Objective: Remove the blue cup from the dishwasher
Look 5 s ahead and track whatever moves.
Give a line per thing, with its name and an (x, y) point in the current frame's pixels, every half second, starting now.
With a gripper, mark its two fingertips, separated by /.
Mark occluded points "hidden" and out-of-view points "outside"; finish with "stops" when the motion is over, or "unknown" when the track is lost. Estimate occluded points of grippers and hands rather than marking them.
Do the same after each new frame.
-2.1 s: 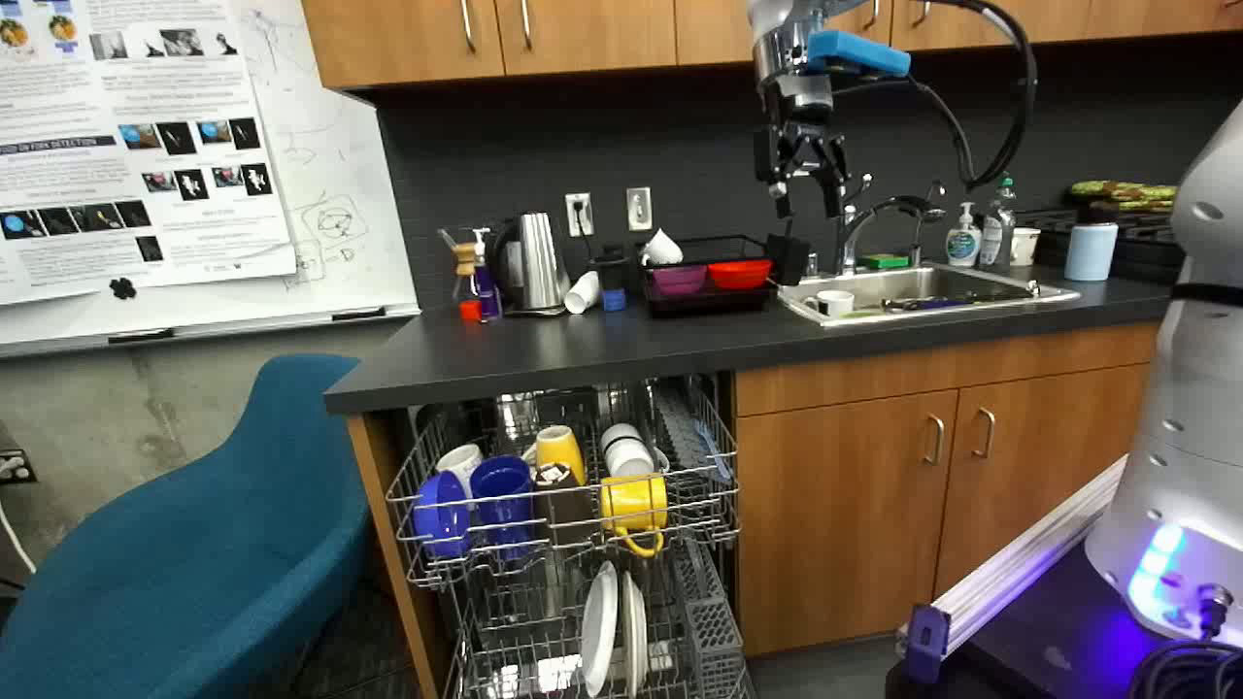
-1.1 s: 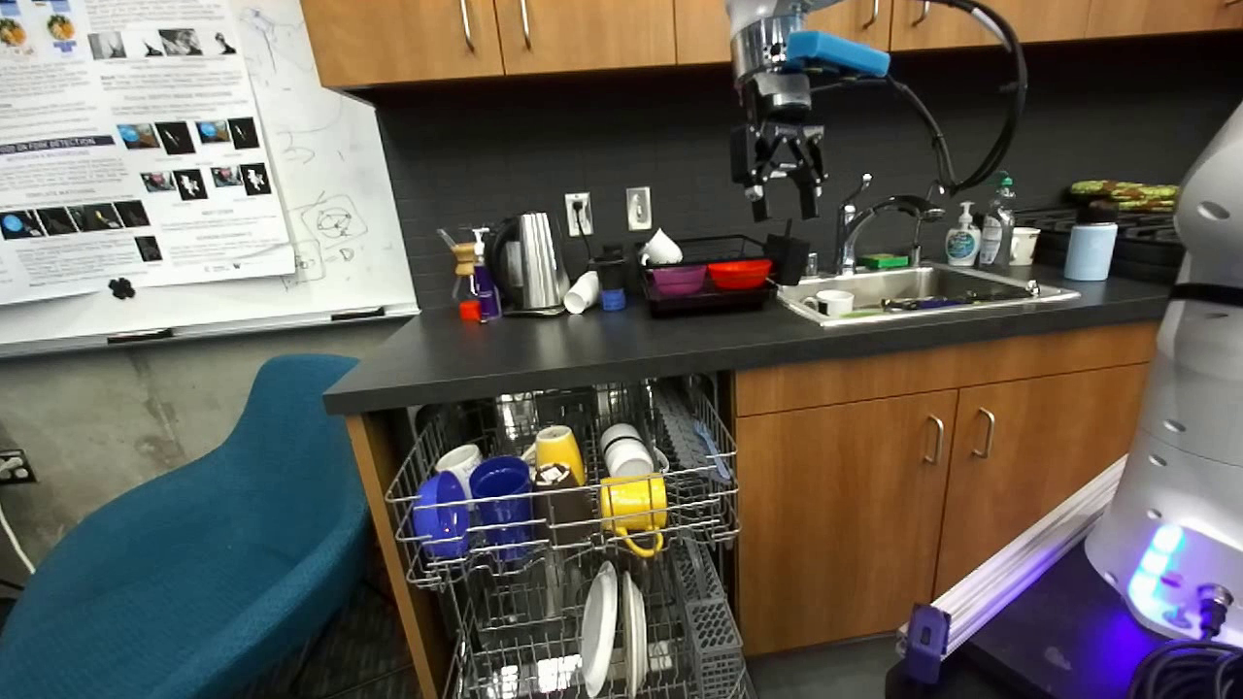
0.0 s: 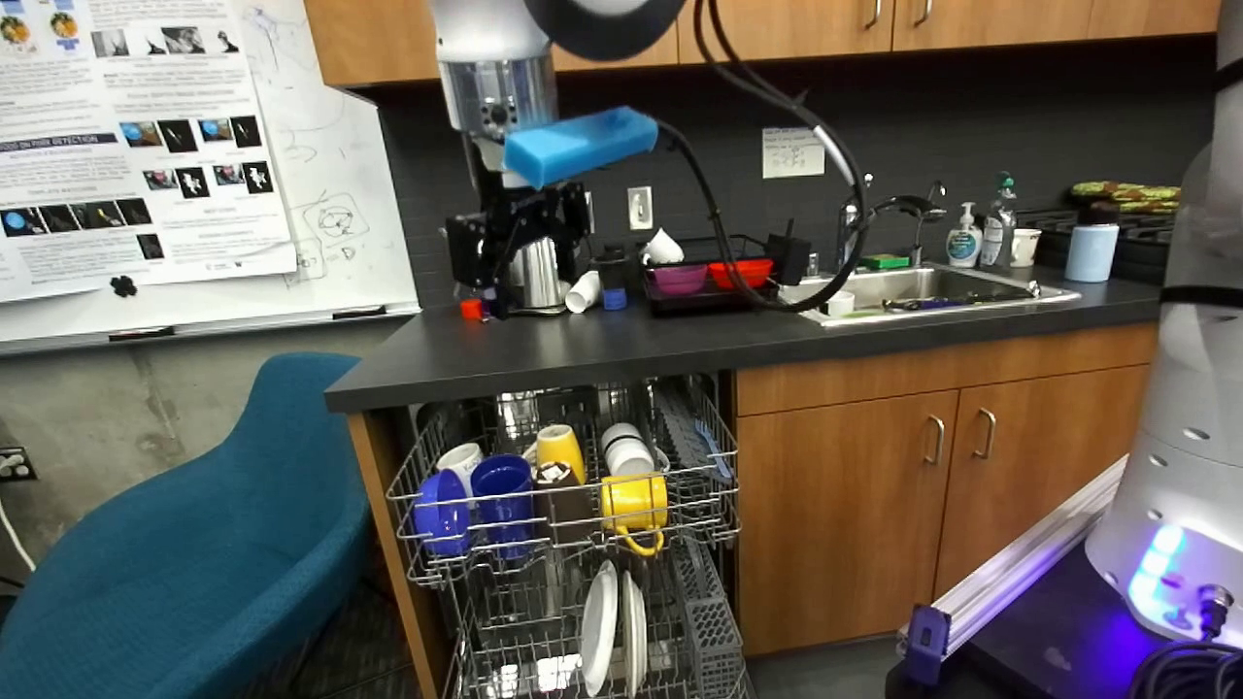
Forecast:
black two-finger gripper: (495, 318)/(573, 284) (492, 369)/(549, 326) (478, 394)/(540, 357) (489, 429)/(549, 392) (479, 439)/(539, 403) (472, 446)/(530, 410) (471, 449)/(522, 412) (475, 457)/(521, 419) (484, 470)/(526, 430) (490, 477)/(530, 438) (496, 478)/(534, 441)

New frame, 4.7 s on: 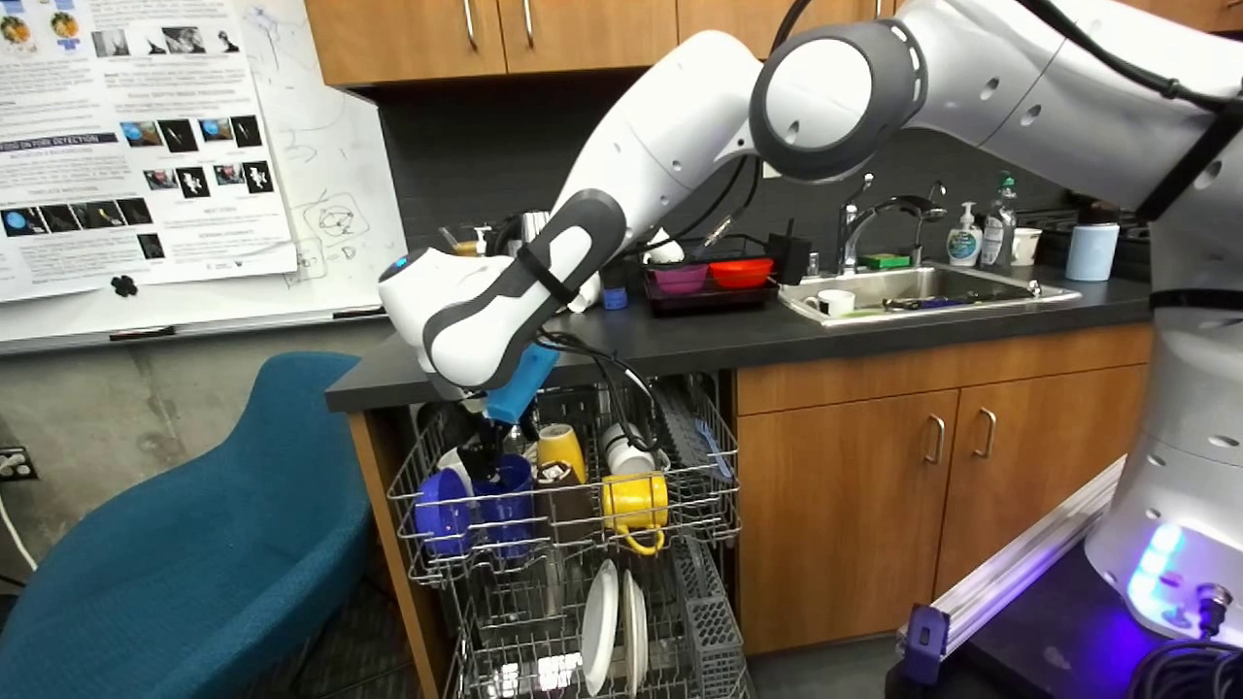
blue plastic cup: (505, 507) (505, 507) (506, 507) (508, 508) (510, 509) (508, 504) (504, 499) (470, 461) (432, 411) (441, 349) (464, 300)
black two-finger gripper: (491, 480)/(532, 441) (499, 477)/(535, 441) (506, 475)/(535, 445) (512, 475)/(532, 454) (519, 474)/(529, 464) (519, 469)/(526, 462) (517, 464)/(523, 458) (488, 426)/(495, 421) (456, 375)/(463, 371) (464, 316)/(472, 314) (488, 270)/(495, 268)

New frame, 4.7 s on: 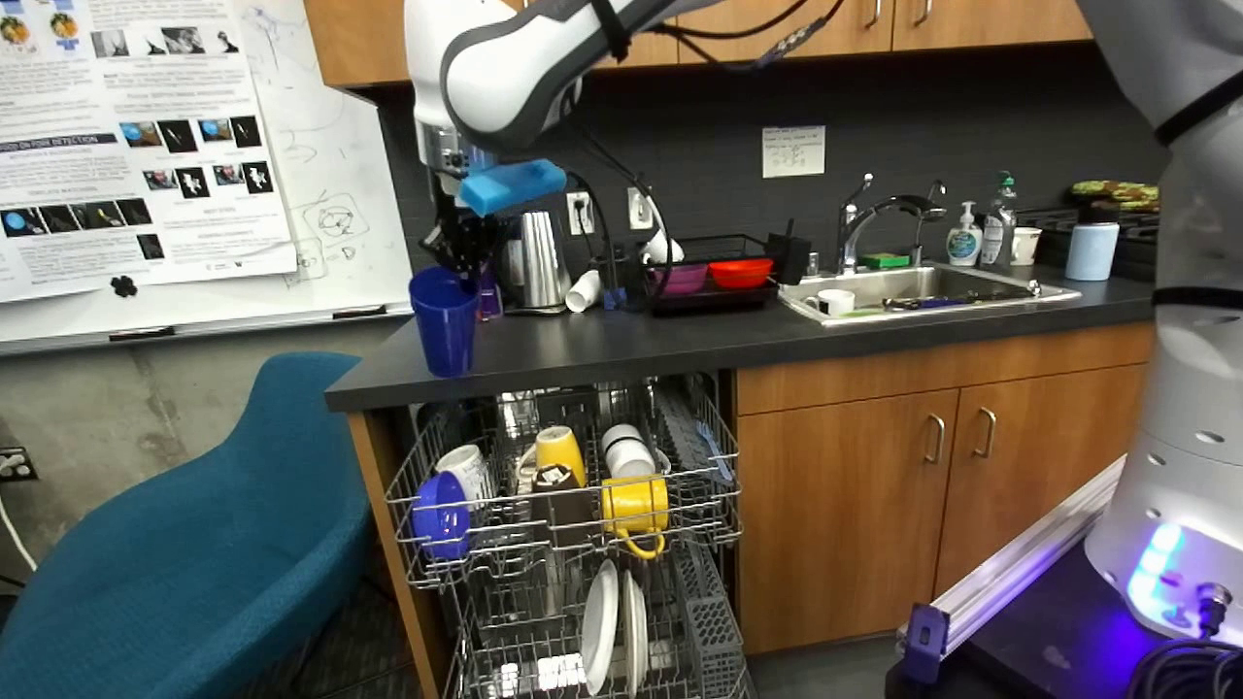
blue plastic cup: (445, 320) (481, 283) (517, 245) (548, 218) (556, 230) (565, 243) (568, 257) (565, 281) (565, 302) stops
black two-finger gripper: (468, 289)/(476, 287) (505, 253)/(513, 252) (542, 217)/(549, 217) (573, 190)/(580, 190) (581, 200)/(588, 200) (589, 209)/(596, 209) (590, 225)/(598, 225) (586, 253)/(594, 253) (582, 274)/(590, 274) stops

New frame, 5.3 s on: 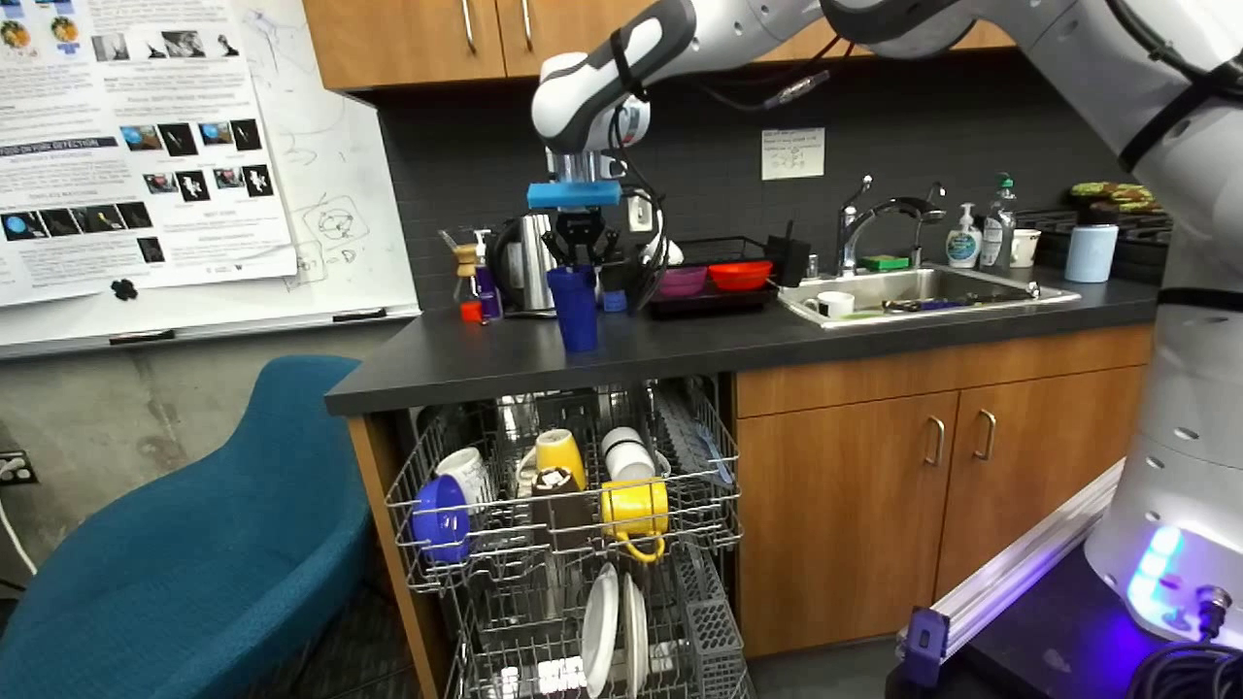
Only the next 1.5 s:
black two-finger gripper: (569, 284)/(600, 282) (565, 281)/(613, 276) (565, 270)/(620, 263) (549, 218)/(604, 215)

